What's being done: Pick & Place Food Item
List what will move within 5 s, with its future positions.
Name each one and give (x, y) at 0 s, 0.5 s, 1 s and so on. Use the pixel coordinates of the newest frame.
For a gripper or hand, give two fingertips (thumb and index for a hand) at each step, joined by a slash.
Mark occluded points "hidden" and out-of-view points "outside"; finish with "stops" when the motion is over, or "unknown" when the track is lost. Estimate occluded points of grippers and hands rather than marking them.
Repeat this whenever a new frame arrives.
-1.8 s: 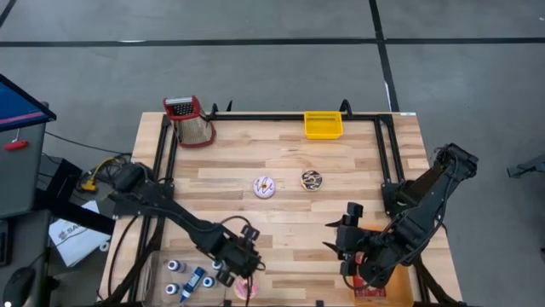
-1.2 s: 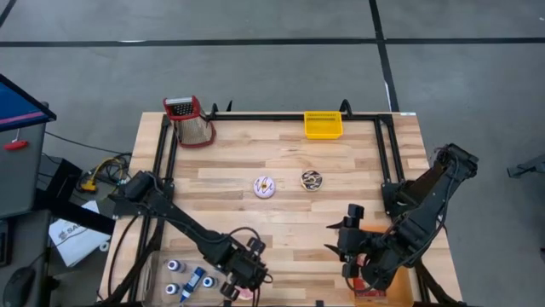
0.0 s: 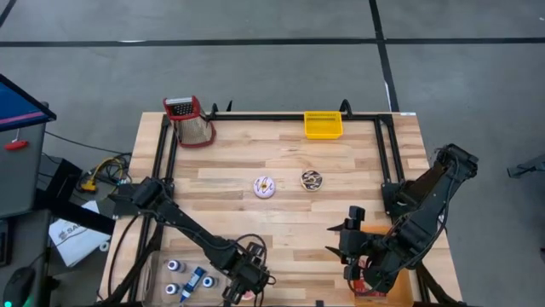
pink frosted donut: (246, 287) (246, 287) (246, 286) (245, 285) hidden hidden hidden hidden hidden (284, 241) (286, 257)
robot's left gripper: (255, 272)/(249, 284) (259, 272)/(253, 285) (255, 273)/(249, 286) (255, 273)/(249, 286) (250, 273)/(245, 285) (248, 274)/(244, 283) (266, 257)/(264, 260) (285, 229)/(283, 233) (296, 228)/(294, 231) (291, 235)/(289, 239) (295, 251)/(293, 254)
robot's right gripper: (326, 246)/(328, 230) (326, 244)/(328, 228) (329, 249)/(330, 233) (333, 251)/(334, 235) (333, 250)/(335, 234) (334, 251)/(335, 234) (332, 247)/(334, 231) (332, 253)/(330, 238) (326, 248)/(321, 235) (315, 260)/(309, 247) (310, 265)/(303, 252)

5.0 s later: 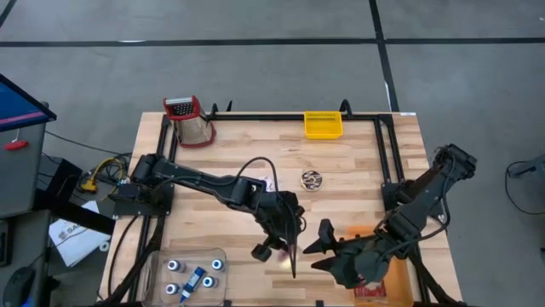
pink frosted donut: (286, 257) (287, 263) (288, 266) (288, 266) (286, 263) (281, 258) (276, 258) (275, 260) (275, 262) (279, 263) (282, 266)
robot's left gripper: (295, 251)/(293, 254) (296, 256)/(293, 260) (297, 260)/(294, 263) (298, 259)/(295, 263) (298, 259)/(295, 263) (286, 251)/(282, 256) (274, 244)/(270, 250) (283, 251)/(280, 254) (283, 252)/(280, 255) (287, 254)/(284, 257) (288, 257)/(285, 260)
robot's right gripper: (310, 265)/(303, 252) (303, 268)/(296, 257) (298, 266)/(292, 254) (298, 269)/(290, 257) (297, 268)/(292, 259) (297, 266)/(293, 260) (297, 266)/(294, 259) (302, 268)/(298, 263) (295, 268)/(289, 260) (294, 271)/(290, 264) (289, 268)/(284, 262)

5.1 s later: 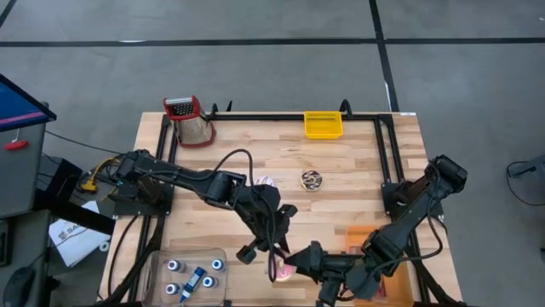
pink frosted donut: (283, 267) (283, 267) (283, 267) (283, 267) (296, 245) (317, 197) (327, 158) (332, 136) (333, 129) hidden hidden
robot's left gripper: (288, 257)/(285, 260) (288, 257)/(285, 260) (288, 255)/(285, 259) (286, 253)/(278, 262) (268, 241)/(260, 252) (261, 223)/(260, 233) (253, 209)/(254, 218) (242, 209)/(240, 218) (239, 203)/(238, 212) (242, 193)/(241, 202) (242, 195)/(240, 204)
robot's right gripper: (289, 268)/(284, 262) (287, 268)/(284, 263) (288, 269)/(286, 267) (288, 270)/(287, 268) (297, 250)/(296, 247) (320, 198)/(320, 193) (331, 160)/(333, 155) (333, 135)/(334, 131) (332, 125)/(331, 121) (329, 113)/(329, 110) (323, 115)/(322, 111)

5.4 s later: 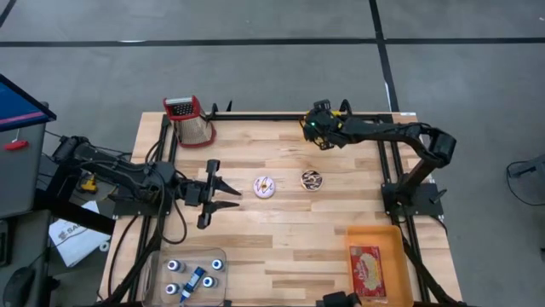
human hand: outside (350, 304)/(359, 298) (348, 297)/(356, 289) (345, 293)/(354, 285) (345, 295)/(353, 286) (350, 291)/(359, 284) (359, 282)/(369, 276) (360, 278)/(371, 274) (361, 277)/(372, 273) (362, 281)/(372, 275) (359, 286)/(369, 280)
robot's right gripper: (319, 121)/(318, 117) (318, 118)/(318, 114) (318, 119)/(319, 114) (314, 124)/(315, 117) (316, 124)/(317, 116) (315, 111)/(317, 105) (324, 107)/(327, 102) (326, 108)/(329, 102) (326, 108)/(329, 102) (325, 110)/(327, 104) (325, 116)/(327, 110)

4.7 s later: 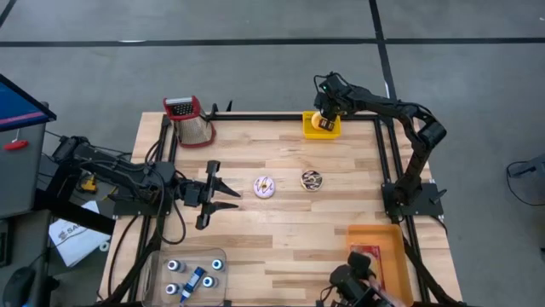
human hand: (362, 282)/(371, 276) (358, 288)/(367, 283) (361, 275)/(370, 270) (359, 283)/(368, 278) (357, 291)/(366, 286) (355, 298)/(364, 292) outside outside outside outside outside
robot's left gripper: (241, 197)/(239, 206) (241, 197)/(239, 206) (241, 197)/(239, 206) (241, 196)/(239, 205) (241, 196)/(239, 205) (241, 196)/(239, 205) (241, 196)/(239, 205) (242, 197)/(240, 205) (232, 202)/(230, 211) stops
robot's right gripper: (326, 112)/(328, 107) (323, 118)/(325, 113) (324, 105)/(326, 100) (325, 109)/(327, 104) (321, 115)/(323, 110) (320, 128)/(322, 123) (315, 128)/(316, 123) (300, 138)/(302, 132) (300, 173)/(300, 167) (310, 169)/(312, 163) (316, 146)/(319, 140)

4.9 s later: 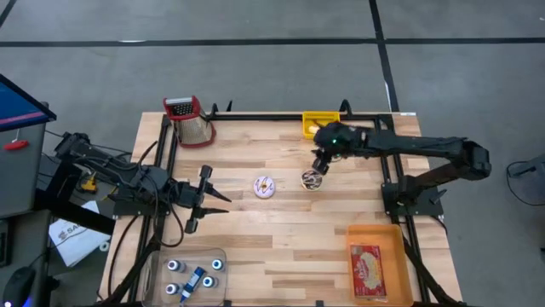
robot's left gripper: (232, 203)/(230, 212) (233, 202)/(231, 211) (243, 199)/(242, 209) (239, 218)/(237, 227) (237, 218)/(235, 228) (239, 212)/(237, 222) stops
robot's right gripper: (311, 150)/(314, 144) (311, 176)/(313, 171) (312, 218)/(313, 211) (309, 256)/(309, 248) (302, 220)/(304, 213) (315, 165)/(318, 159) (324, 140)/(329, 132) (315, 120)/(321, 116) (319, 124)/(326, 118) (317, 122)/(324, 117) (314, 123)/(320, 118)

